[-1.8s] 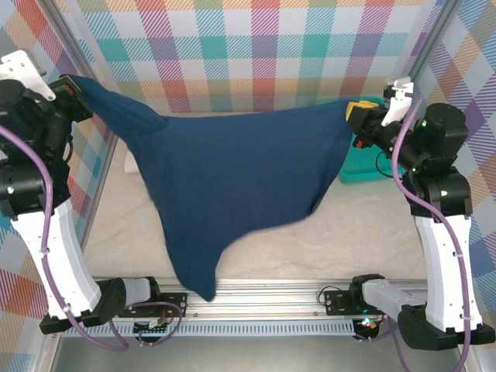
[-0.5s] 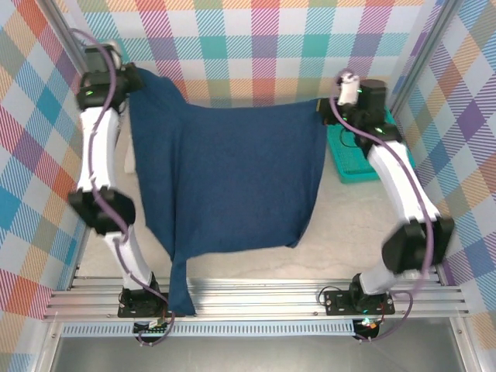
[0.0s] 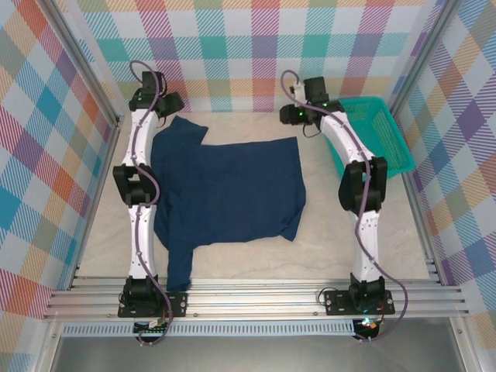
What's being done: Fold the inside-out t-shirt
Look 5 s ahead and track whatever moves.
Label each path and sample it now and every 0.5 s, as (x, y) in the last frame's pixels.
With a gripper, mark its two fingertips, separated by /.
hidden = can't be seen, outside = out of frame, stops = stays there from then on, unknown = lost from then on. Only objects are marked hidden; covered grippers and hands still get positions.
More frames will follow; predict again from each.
robot's left gripper: (160, 110)/(176, 103) (181, 171)/(195, 159) (191, 203)/(207, 193) (197, 196)/(213, 188) stops
robot's right gripper: (282, 116)/(292, 115) (296, 206)/(310, 208) (302, 207)/(302, 207) (310, 184)/(318, 184) (292, 211)/(308, 211) (312, 210)/(314, 210) (330, 205)/(340, 204) (306, 210)/(319, 212) (322, 208)/(322, 208) (317, 185)/(317, 185) (327, 195)/(327, 195)

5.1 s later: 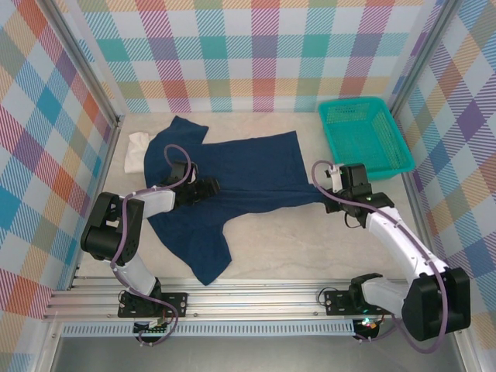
robot's left gripper: (197, 195)/(214, 188) (197, 195)/(214, 188) (197, 195)/(214, 188) (197, 195)/(214, 188) (198, 195)/(214, 188) (198, 195)/(214, 188) (198, 195)/(214, 188) (198, 195)/(214, 188) (196, 202)/(215, 196) (184, 257)/(202, 252) (190, 274)/(203, 270)
robot's right gripper: (330, 195)/(331, 195) (322, 203)/(334, 203) (319, 211)/(329, 216) (323, 212)/(328, 215) (321, 204)/(326, 207) (317, 206)/(325, 210) (320, 206)/(320, 206) (314, 190)/(314, 190) (316, 208)/(316, 208) (311, 204)/(312, 204) (310, 202)/(310, 202)

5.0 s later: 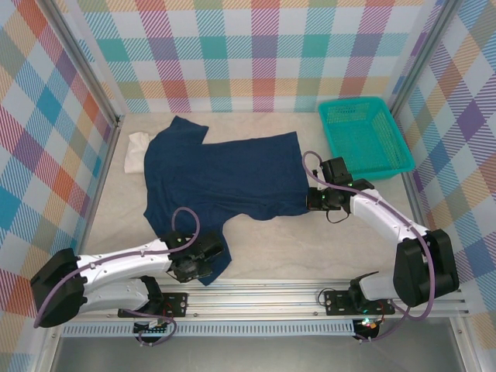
navy blue t-shirt: (215, 192) (215, 192) (218, 177) (213, 160) (205, 164) (229, 186) (212, 82) (236, 139) (245, 183) (246, 182) (242, 171)
robot's left gripper: (190, 274)/(203, 270) (198, 271)/(201, 271) (177, 225)/(177, 225) (125, 149)/(125, 149) (40, 113)/(40, 113) (113, 62)/(113, 62) (94, 10)/(94, 10) (162, 143)/(162, 143) (186, 235)/(186, 235) (184, 233)/(184, 233) (153, 165)/(153, 165)
robot's right gripper: (310, 202)/(310, 202) (311, 202)/(311, 202) (318, 177)/(318, 177) (331, 141)/(331, 141) (382, 122)/(382, 122) (354, 92)/(354, 92) (345, 13)/(345, 13) (331, 130)/(331, 130) (337, 194)/(337, 194) (338, 190)/(340, 190) (349, 149)/(349, 149)

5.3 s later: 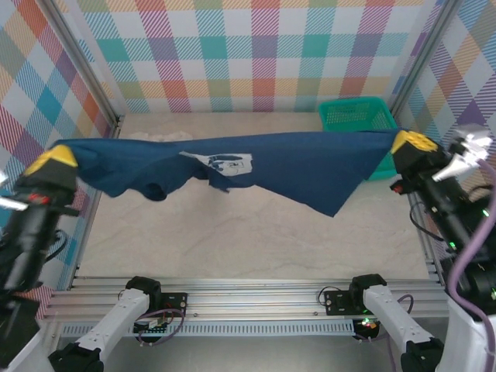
navy blue t-shirt: (240, 164) (231, 206) (223, 202) (219, 202) (218, 203) (223, 201) (227, 199) (232, 198) stops
robot's left gripper: (67, 142)/(67, 142) (72, 99)/(72, 99) (160, 83)/(168, 80) (162, 131)/(175, 124) (184, 199)/(196, 190) (196, 206)/(208, 199) (199, 196)/(211, 190) (170, 222)/(188, 214) (158, 249)/(175, 237) (156, 263)/(171, 249) (159, 278)/(171, 266)
robot's right gripper: (401, 130)/(401, 130) (403, 126)/(404, 126) (318, 97)/(325, 97) (291, 137)/(302, 137) (292, 200)/(303, 202) (301, 198)/(311, 201) (310, 192)/(321, 196) (315, 220)/(329, 224) (319, 233)/(332, 238) (326, 238)/(330, 239) (326, 238)/(328, 239)

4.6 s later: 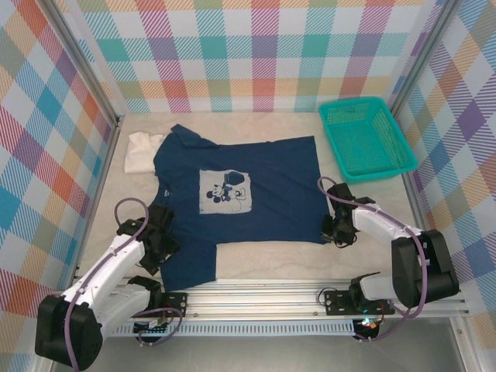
navy blue t-shirt: (234, 198) (234, 198) (233, 198) (233, 198) (233, 198) (230, 195) (213, 169) (216, 195) (220, 193) stops
robot's left gripper: (157, 266)/(172, 252) (160, 278)/(171, 267) (161, 275)/(173, 264) (157, 272)/(169, 260) (164, 263)/(166, 261) (165, 242)/(165, 242) (128, 178)/(128, 178) (35, 150)/(35, 150) (133, 83)/(133, 83) (171, 126)/(183, 121) (164, 153)/(177, 143)
robot's right gripper: (326, 238)/(329, 239) (326, 238)/(328, 239) (321, 236)/(324, 237) (317, 232)/(318, 233) (318, 232)/(318, 232) (319, 221)/(319, 221) (339, 169)/(339, 169) (395, 148)/(395, 148) (343, 109)/(343, 109) (297, 128)/(307, 127) (287, 167)/(297, 167)

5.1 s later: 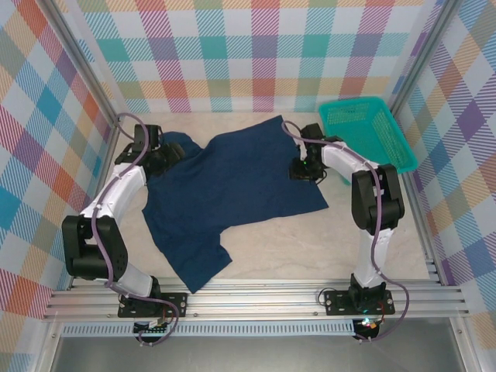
navy blue t-shirt: (222, 192) (228, 197) (231, 199) (233, 200) stops
robot's left gripper: (165, 163)/(178, 153) (171, 161)/(183, 151) (182, 184)/(195, 175) (194, 190)/(208, 183) (191, 186)/(208, 179) (183, 243)/(201, 237) (177, 278)/(189, 273) (186, 278)/(193, 275) (189, 276)/(189, 276) (191, 269)/(191, 269) (192, 264)/(192, 264)
robot's right gripper: (294, 177)/(303, 177) (318, 204)/(325, 204) (324, 214)/(334, 214) (306, 202)/(317, 204) (313, 205)/(324, 207) (309, 212)/(321, 215) (313, 220)/(326, 223) (314, 222)/(326, 225) (328, 222)/(341, 228) (337, 227)/(348, 233) (340, 229)/(342, 230)

